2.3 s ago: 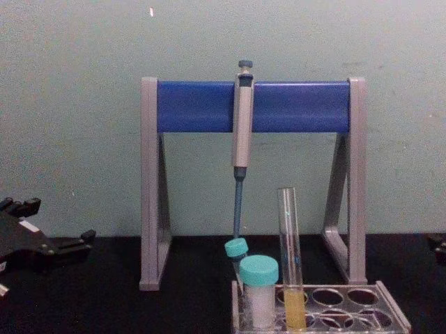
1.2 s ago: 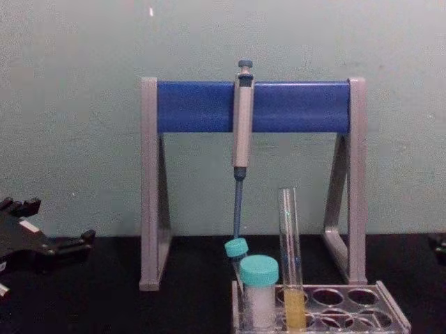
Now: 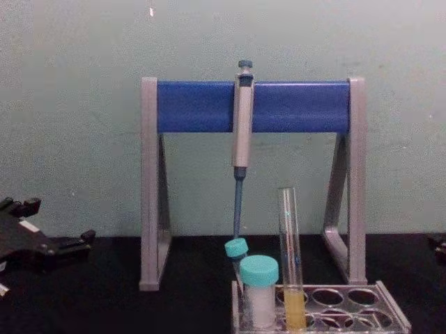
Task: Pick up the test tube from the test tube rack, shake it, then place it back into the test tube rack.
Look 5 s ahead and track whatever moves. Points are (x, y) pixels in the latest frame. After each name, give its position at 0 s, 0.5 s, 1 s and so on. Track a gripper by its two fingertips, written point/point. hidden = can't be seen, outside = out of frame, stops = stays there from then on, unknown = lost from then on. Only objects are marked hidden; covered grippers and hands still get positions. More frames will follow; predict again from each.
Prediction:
robot's right gripper: (432, 238)/outside (424, 244)/outside (381, 249)/(431, 224) (326, 261)/(373, 238) (286, 251)/(332, 231) (267, 247)/(311, 224) (261, 246)/(304, 223) (260, 246)/(303, 223) (266, 242)/(297, 225) (279, 236)/(290, 230) (279, 236)/(290, 231)

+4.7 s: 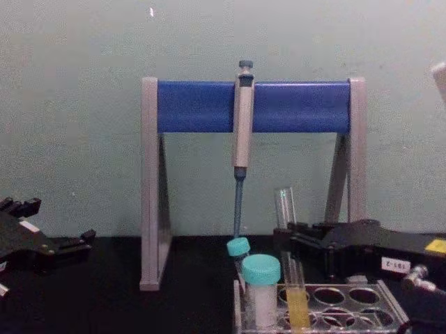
glass test tube with yellow liquid: (293, 269) (295, 264) (298, 259) (304, 243) (310, 201) (315, 170) (320, 165) (354, 174) (320, 185) (305, 167) (319, 163)
robot's right gripper: (279, 236)/(290, 230) (279, 236)/(290, 231) (285, 224)/(295, 218) (295, 209)/(307, 203) (304, 157)/(315, 152) (311, 122)/(322, 118) (308, 125)/(319, 121) (349, 131)/(360, 127) (314, 140)/(326, 136) (296, 125)/(307, 121) (311, 123)/(322, 120)

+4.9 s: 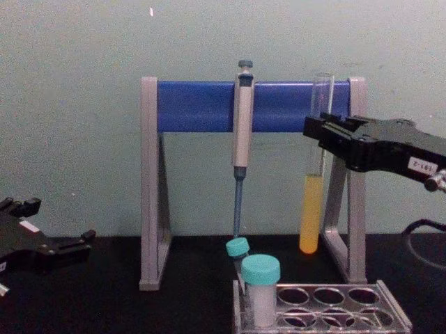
glass test tube with yellow liquid: (316, 163) (331, 164) (362, 174) (343, 187) (312, 171) (325, 160) (333, 162) (367, 178) (333, 191) (304, 171) (319, 164)
robot's right gripper: (310, 123)/(321, 119) (322, 124)/(333, 120) (359, 131)/(371, 126) (340, 146)/(352, 141) (304, 127)/(316, 122) (319, 118)/(330, 114) (326, 119)/(338, 116) (362, 132)/(373, 128) (329, 145)/(341, 140) (296, 126)/(307, 122) (314, 120)/(326, 117)

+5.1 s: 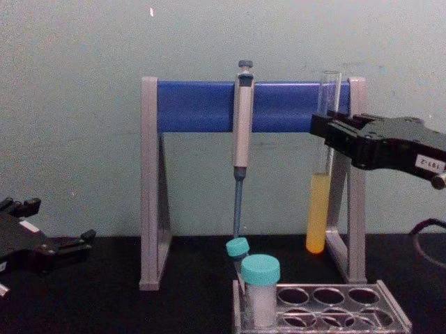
glass test tube with yellow liquid: (323, 162) (322, 164) (318, 168) (313, 192) (311, 213) (309, 229) (307, 245) (305, 258) (303, 268) stops
robot's right gripper: (317, 121)/(328, 117) (316, 123)/(327, 119) (312, 125)/(323, 121) (306, 139)/(317, 135) (304, 167)/(315, 163) (302, 180)/(314, 175) (299, 204)/(310, 199) (294, 226)/(305, 221) (294, 236)/(306, 230) (294, 239)/(305, 233) (293, 239)/(306, 232)

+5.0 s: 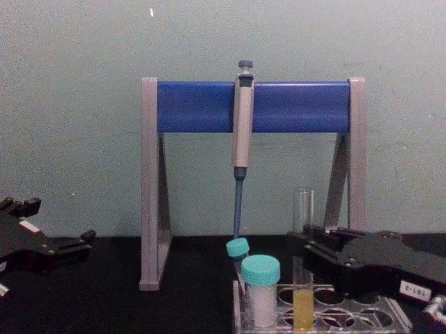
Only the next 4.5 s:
glass test tube with yellow liquid: (303, 270) (291, 270) stops
robot's right gripper: (293, 239)/(306, 232) (279, 245)/(314, 226) (274, 248)/(321, 224) (276, 222)/(323, 198) (345, 145)/(400, 126) (406, 186)/outside (413, 263)/outside (409, 295)/outside stops

